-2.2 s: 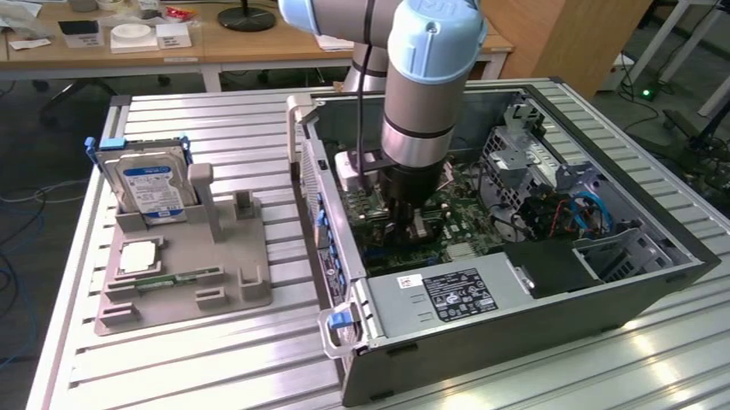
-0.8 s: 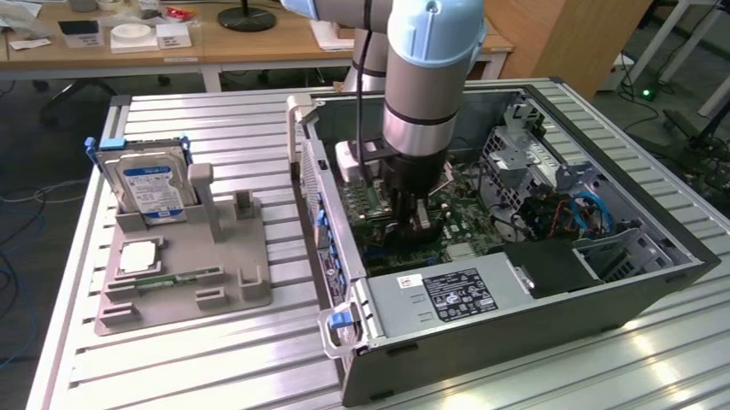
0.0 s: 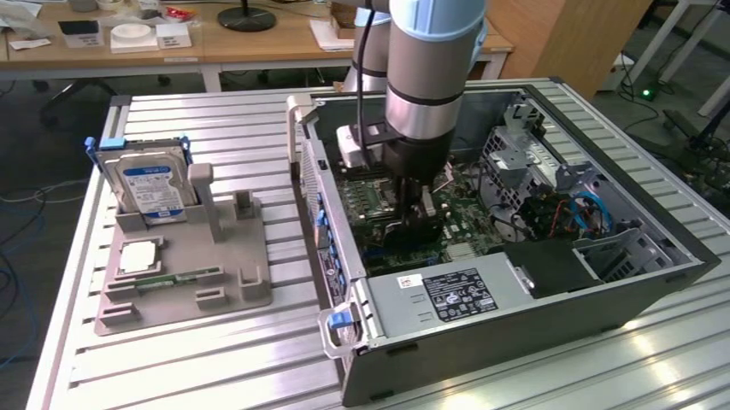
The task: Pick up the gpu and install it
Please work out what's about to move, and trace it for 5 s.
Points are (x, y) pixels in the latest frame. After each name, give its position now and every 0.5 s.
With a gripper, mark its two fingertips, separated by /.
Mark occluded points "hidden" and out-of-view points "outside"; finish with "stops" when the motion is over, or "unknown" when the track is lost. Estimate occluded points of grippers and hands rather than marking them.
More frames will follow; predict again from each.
gripper: (400, 218)/(406, 231) (403, 211)/(409, 225) (404, 214)/(408, 223) (406, 218)/(406, 218) (406, 218)/(406, 218) (406, 218)/(406, 218) (403, 218)/(404, 219) (394, 220)/(394, 220) (391, 220)/(391, 220) (388, 216)/(388, 216) (382, 216)/(382, 216)

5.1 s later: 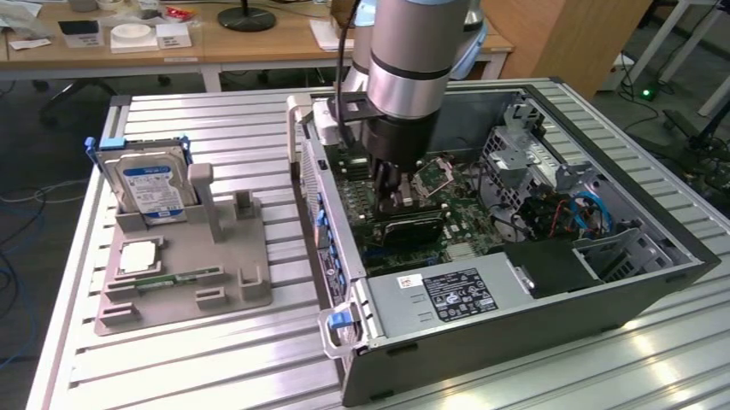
gripper: (380, 216)/(381, 217) (371, 218)/(371, 218) (364, 217)/(364, 218) (360, 217)/(360, 217) (355, 217)/(355, 217) (351, 218)/(351, 218) (348, 219)/(348, 220) (347, 223)/(347, 224) (348, 225)/(348, 225) (354, 223)/(354, 223) (355, 217)/(355, 217)

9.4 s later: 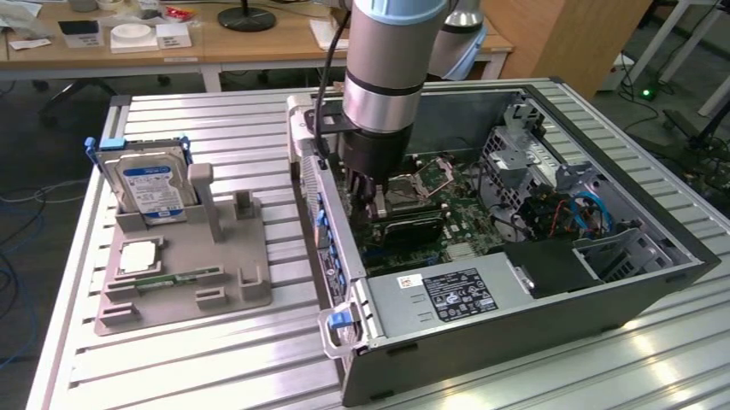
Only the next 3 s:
gripper: (357, 228)/(357, 228) (357, 230)/(357, 230) (357, 229)/(357, 229) (358, 224)/(358, 224) (364, 223)/(364, 223) (374, 221)/(374, 221) (376, 221)/(376, 221)

